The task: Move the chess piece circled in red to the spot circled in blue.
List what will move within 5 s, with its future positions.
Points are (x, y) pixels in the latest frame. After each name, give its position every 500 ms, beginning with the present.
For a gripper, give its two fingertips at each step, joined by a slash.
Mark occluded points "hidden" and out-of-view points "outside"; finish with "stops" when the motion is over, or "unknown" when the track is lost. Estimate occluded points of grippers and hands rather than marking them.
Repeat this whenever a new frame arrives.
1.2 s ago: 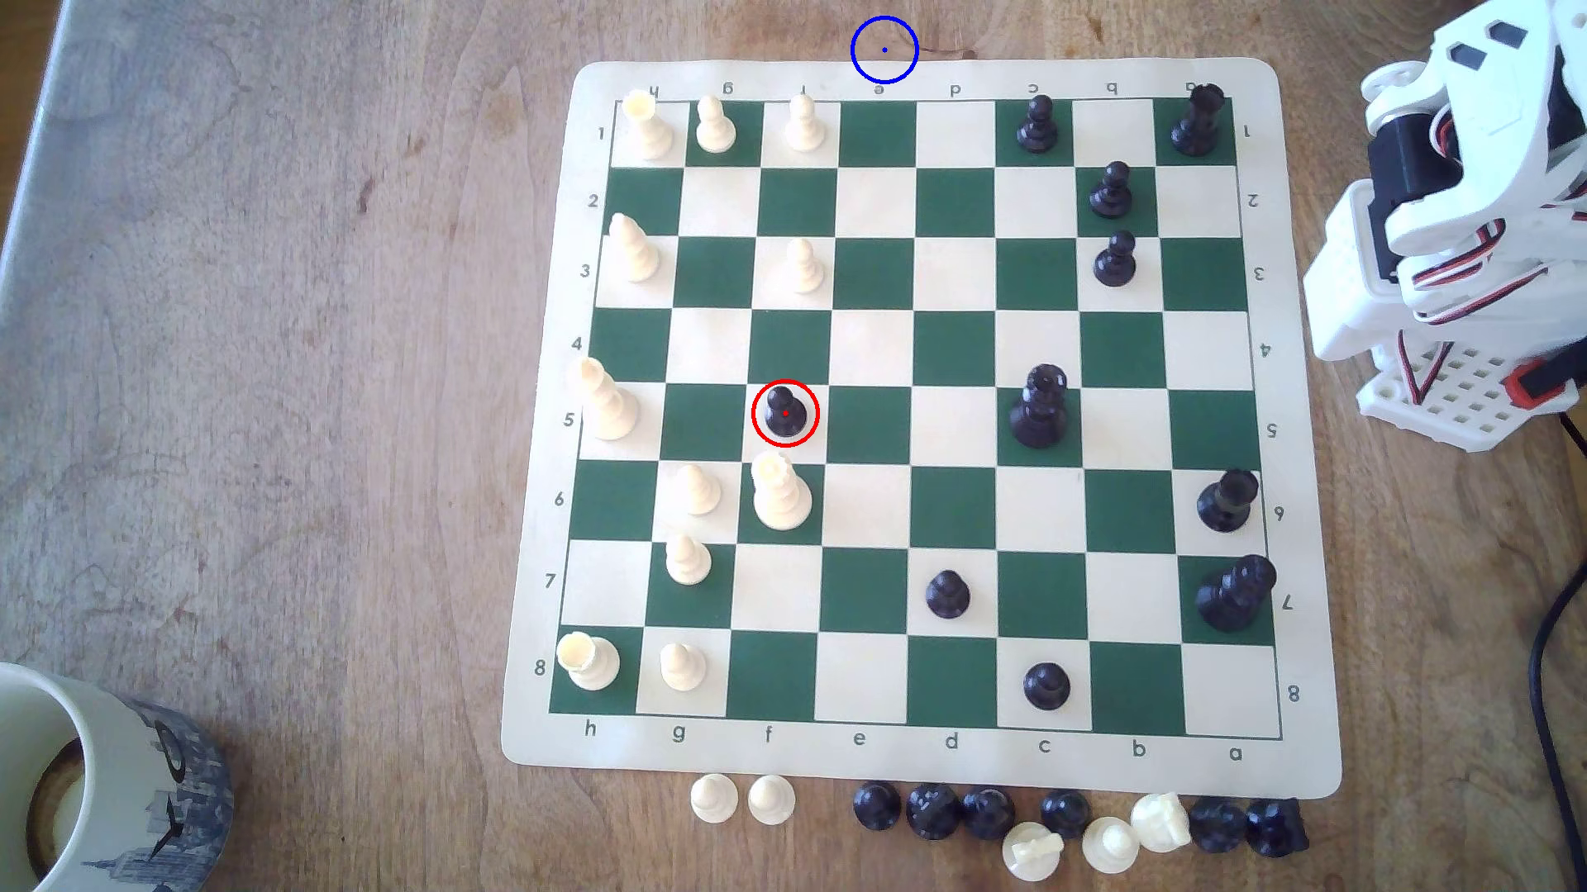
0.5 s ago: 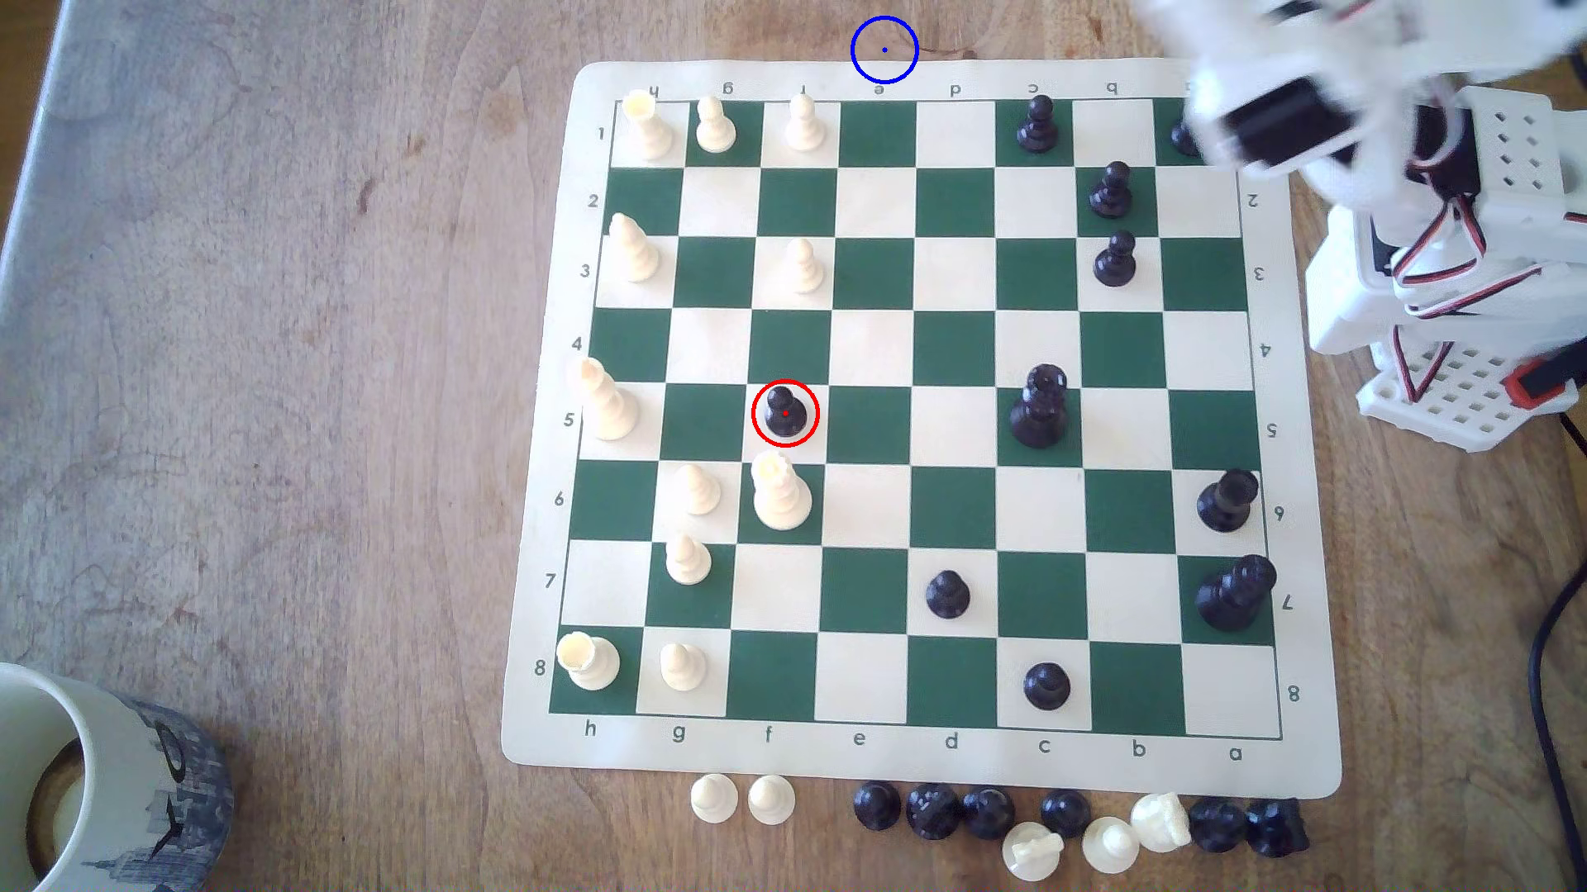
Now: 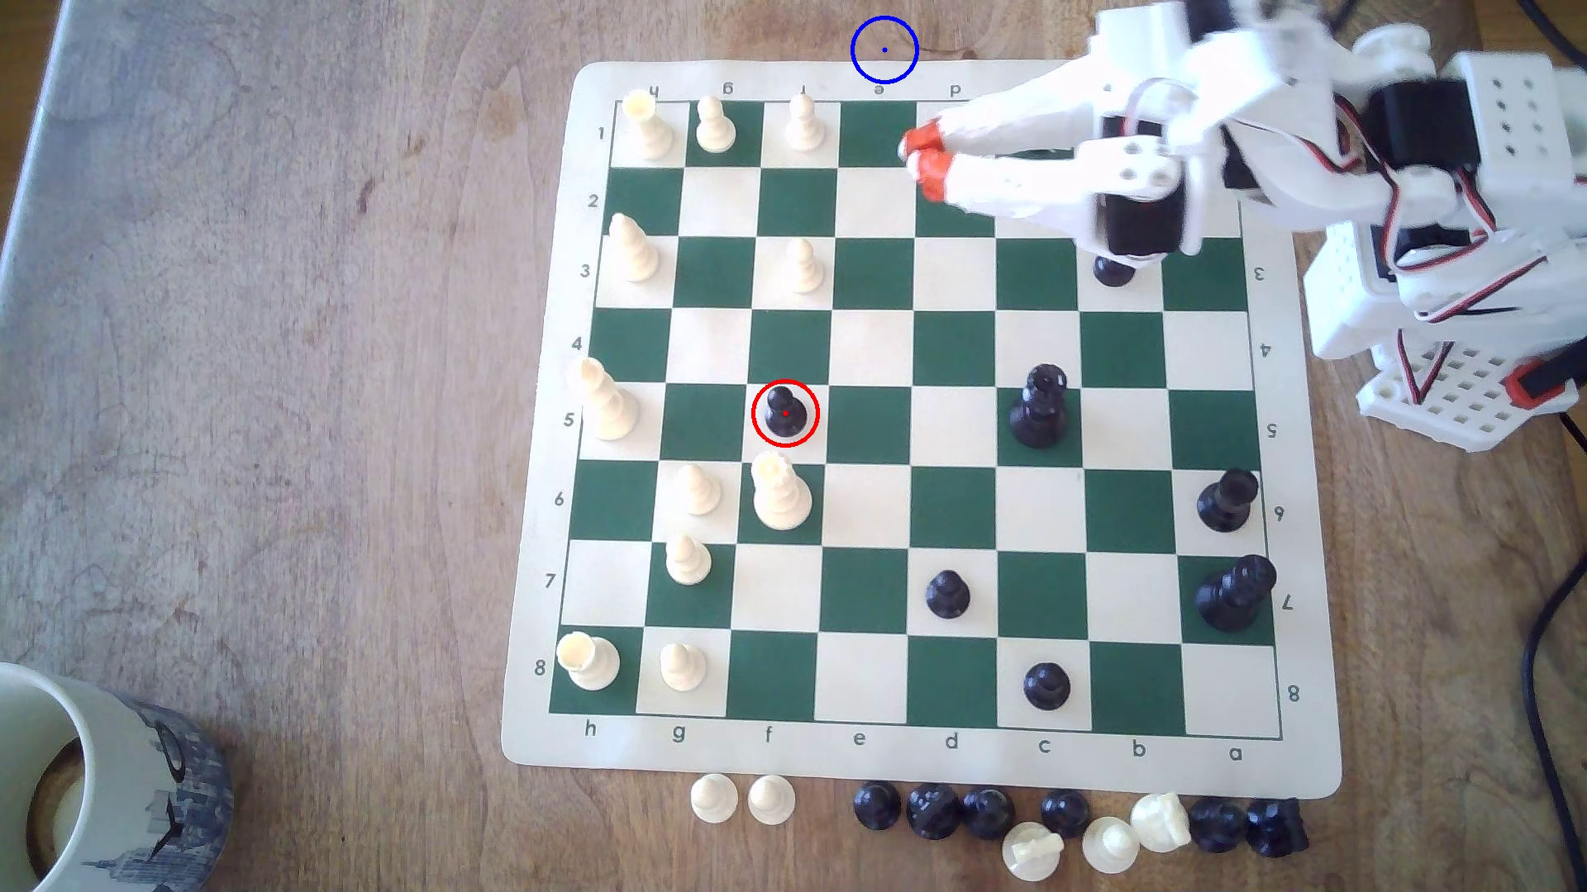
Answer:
black pawn: (786, 411) (786, 411) (786, 411) (786, 411) (786, 411) (786, 411) hidden hidden hidden (816, 111) hidden
gripper: (908, 179)/(908, 179) (861, 329)/(858, 308) (815, 376)/(814, 355) (767, 398)/(767, 367) (756, 400)/(758, 368) (752, 414)/(753, 382) (760, 432)/(761, 402) (761, 431)/(761, 411) (748, 384)/(749, 371) (785, 129)/(789, 116) outside

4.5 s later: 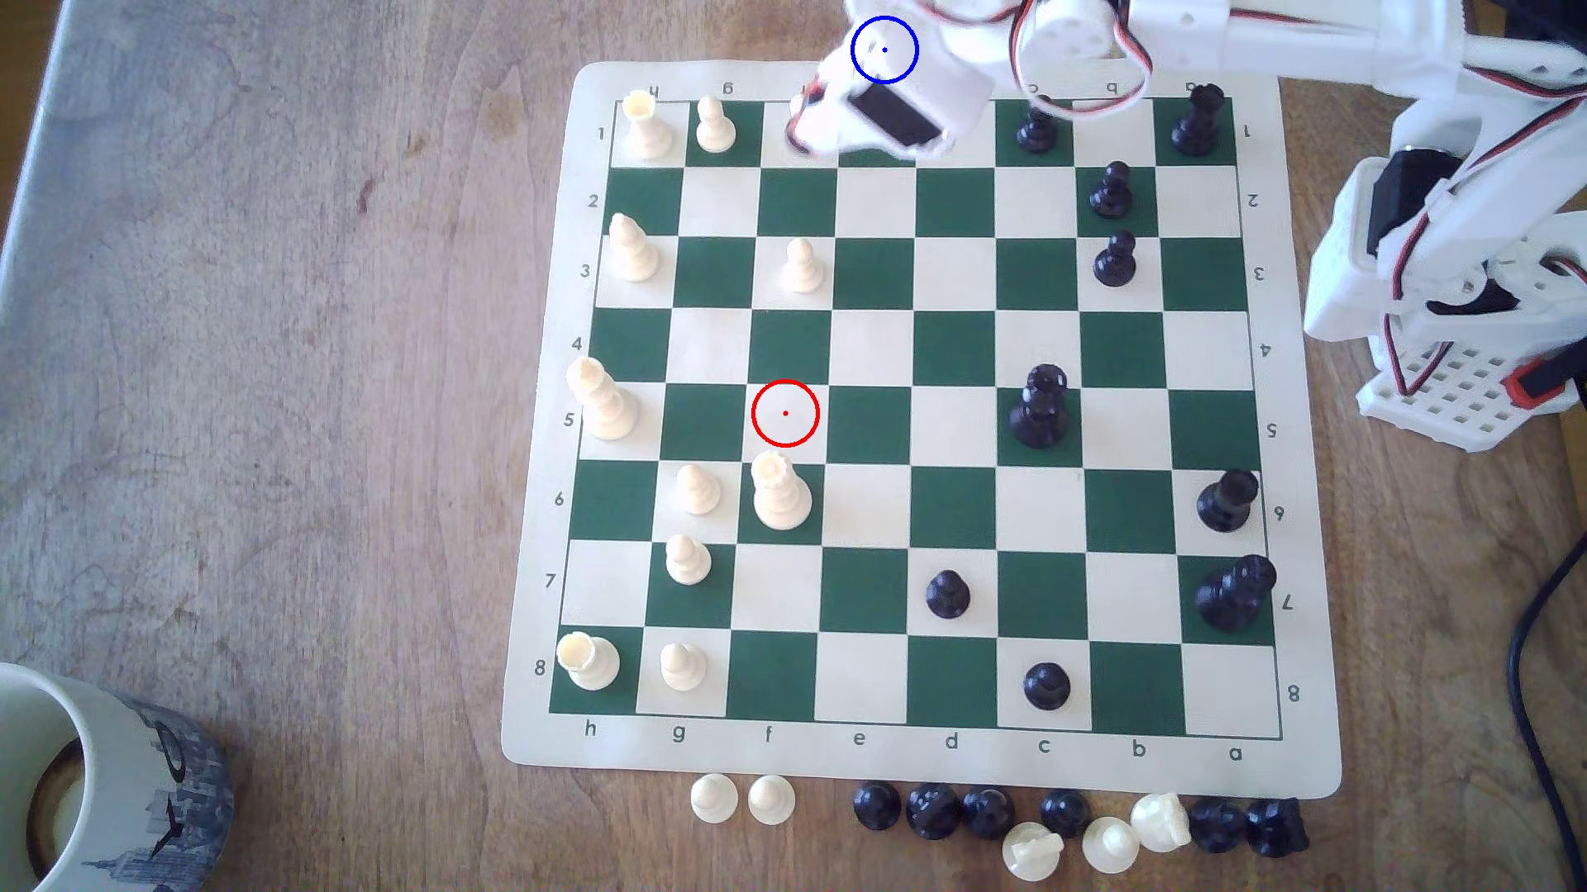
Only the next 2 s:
gripper: (785, 129)/(789, 116) outside (843, 15)/(849, 5) (855, 31)/(860, 21) (845, 45)/(850, 35)

